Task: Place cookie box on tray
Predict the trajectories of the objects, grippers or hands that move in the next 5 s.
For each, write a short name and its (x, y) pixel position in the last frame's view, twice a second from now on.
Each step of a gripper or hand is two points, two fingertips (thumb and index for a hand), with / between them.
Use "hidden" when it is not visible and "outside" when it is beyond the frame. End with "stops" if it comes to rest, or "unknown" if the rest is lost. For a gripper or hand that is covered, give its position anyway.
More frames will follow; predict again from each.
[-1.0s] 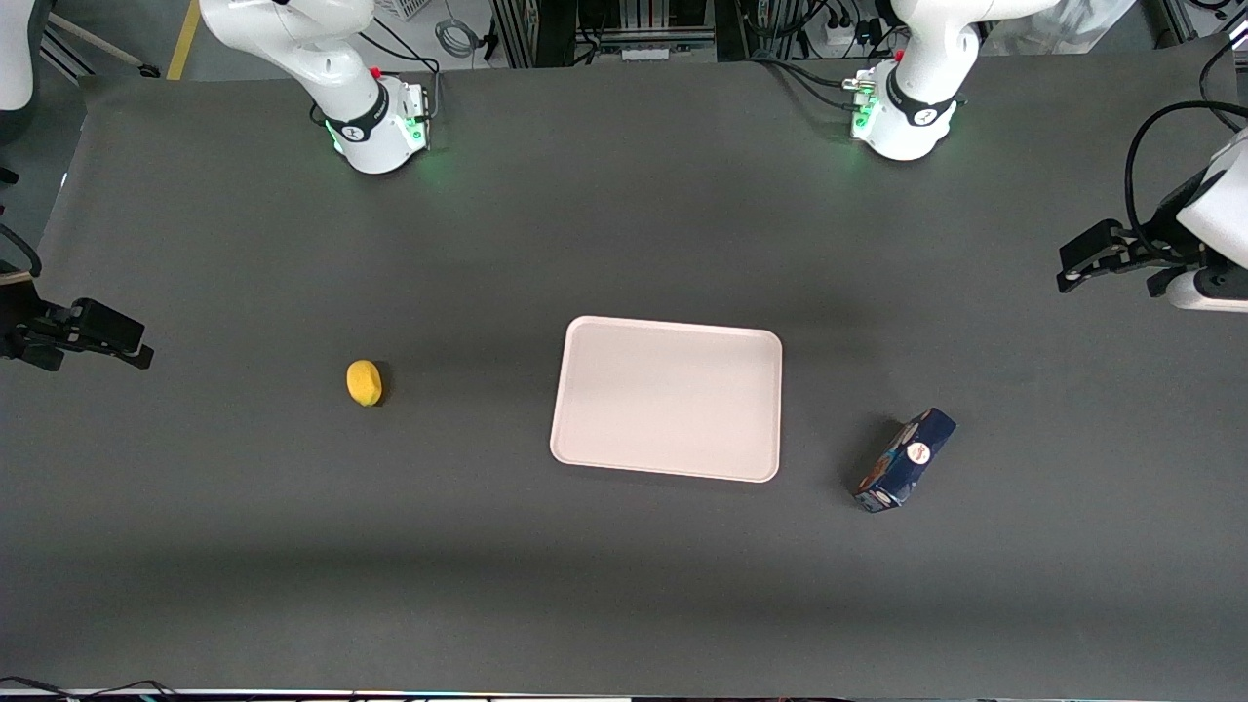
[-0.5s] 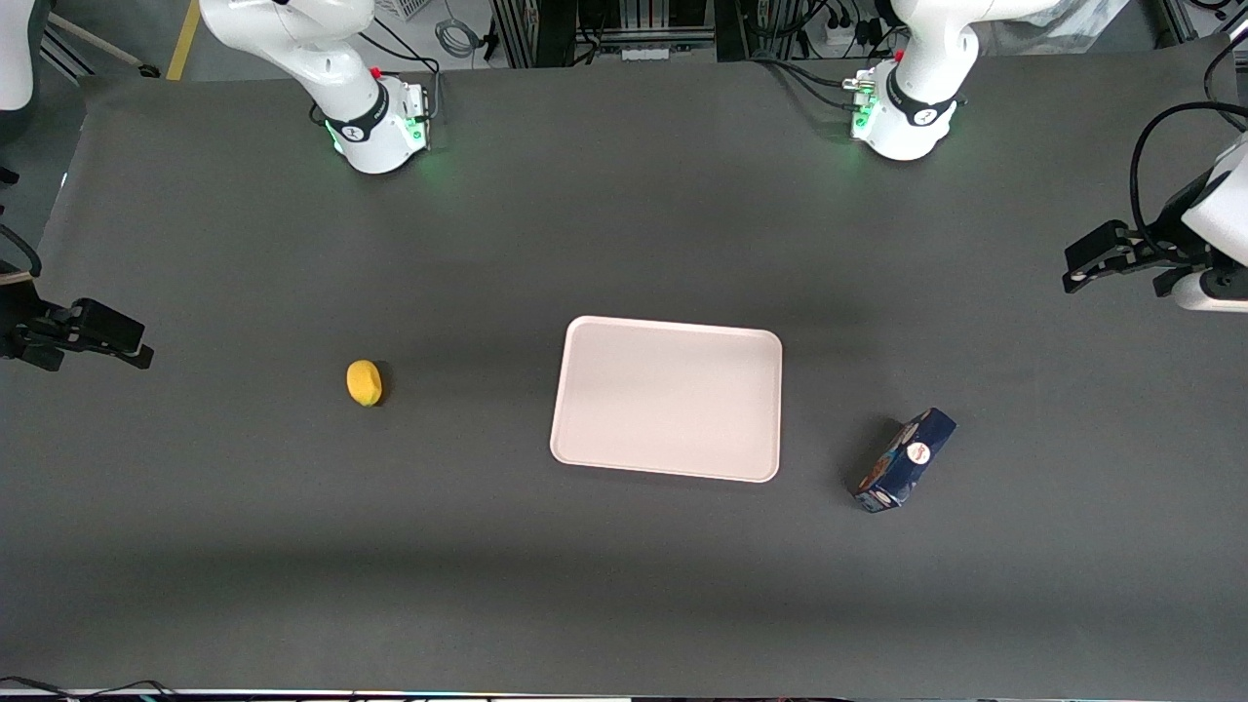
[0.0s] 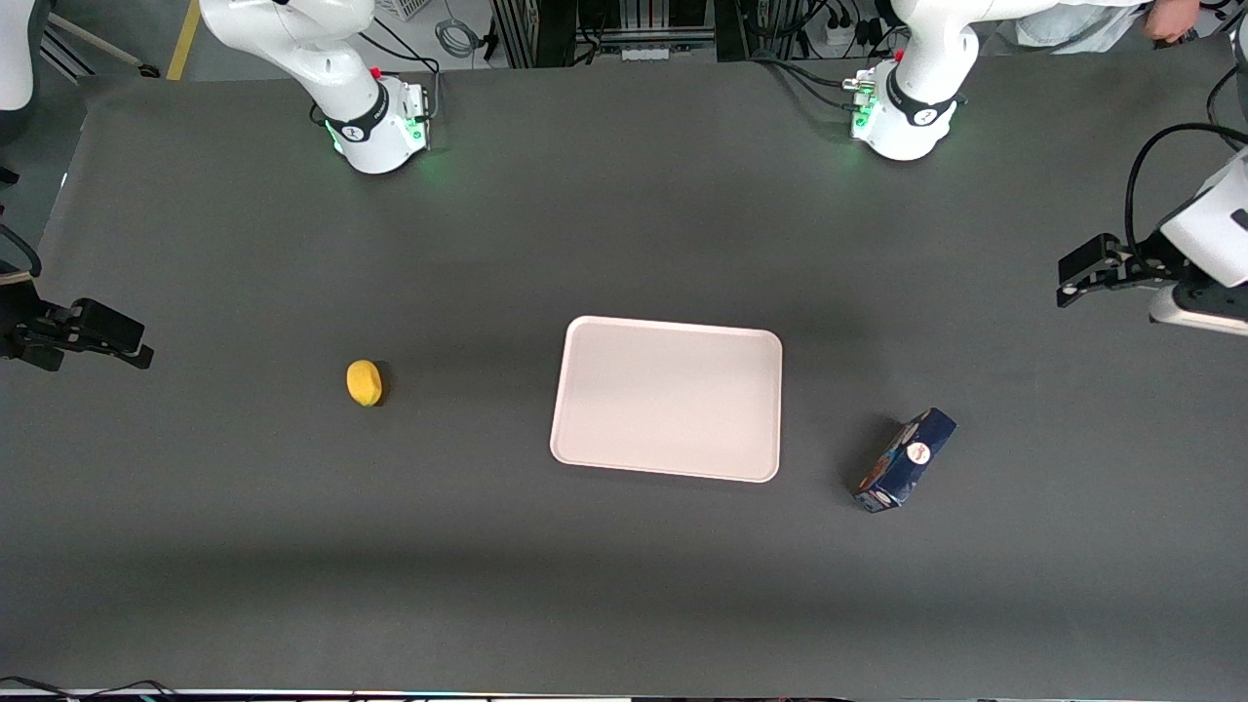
dark blue cookie box: (905, 460) (905, 460) (905, 460) (905, 460) (905, 460) (905, 460) (905, 461) (907, 462) (914, 462) (930, 453) (916, 416)
right gripper: (1061, 269)/(1061, 300) (993, 329)/(1010, 353) (942, 378)/(977, 409) (899, 411)/(944, 442) (884, 430)/(933, 459) (879, 436)/(930, 465) (878, 441)/(927, 468) (892, 449)/(923, 468) (897, 448)/(930, 467) (916, 437)/(951, 454) (902, 400)/(940, 408)
human hand: (1151, 33)/(1164, 43) (1135, 33)/(1139, 49) outside outside outside outside outside (1008, 39)/(1016, 53) outside outside outside

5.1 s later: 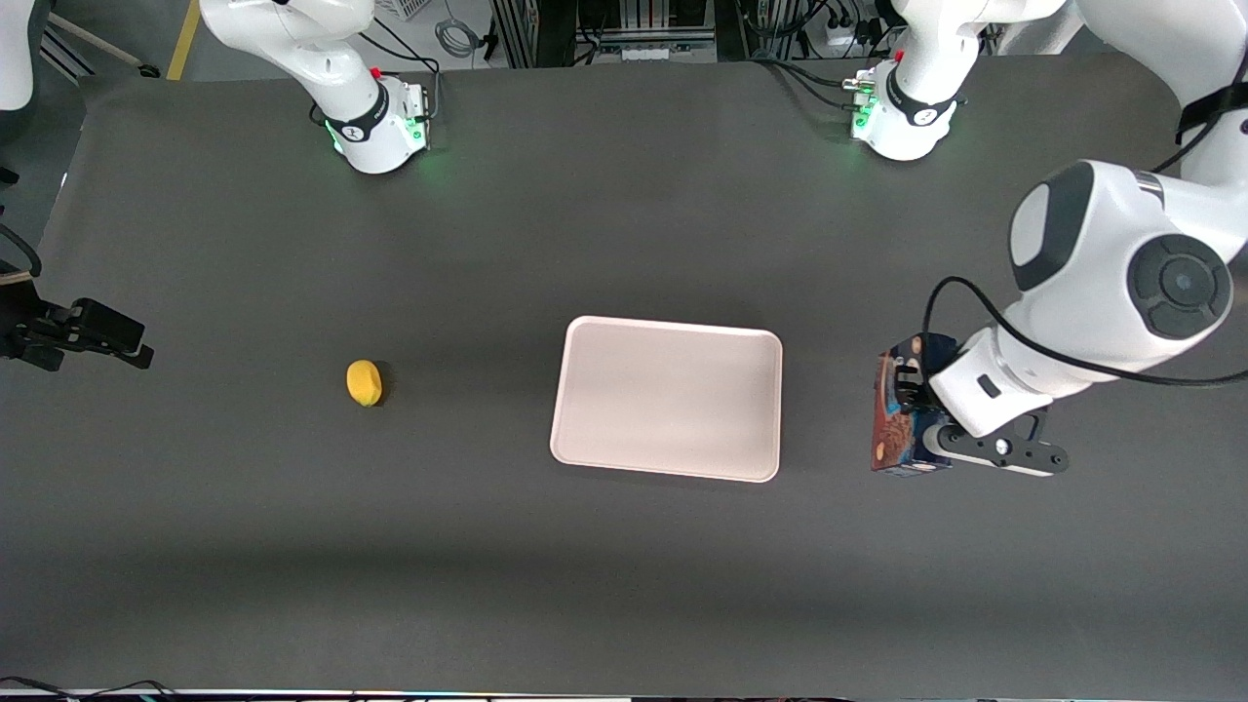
dark blue cookie box: (911, 406) (840, 391) (778, 402) (751, 401) stops
right gripper: (897, 390)/(936, 396) (824, 376)/(861, 380) (761, 391)/(795, 395) (736, 394)/(767, 397) (731, 392)/(762, 394) (728, 393)/(761, 395) (717, 390)/(766, 396) (705, 387)/(773, 396) (708, 387)/(779, 395) (762, 375)/(834, 382) (893, 349)/(962, 354)

